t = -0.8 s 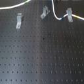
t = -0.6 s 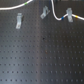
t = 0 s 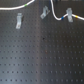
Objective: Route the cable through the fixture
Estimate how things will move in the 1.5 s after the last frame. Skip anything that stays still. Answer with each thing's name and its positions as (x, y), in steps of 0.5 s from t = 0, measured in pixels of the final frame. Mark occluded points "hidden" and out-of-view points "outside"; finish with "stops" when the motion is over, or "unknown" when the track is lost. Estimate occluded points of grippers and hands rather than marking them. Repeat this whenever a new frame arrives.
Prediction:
white cable with colored bands: (53, 10) (52, 9) (50, 8) (49, 8)

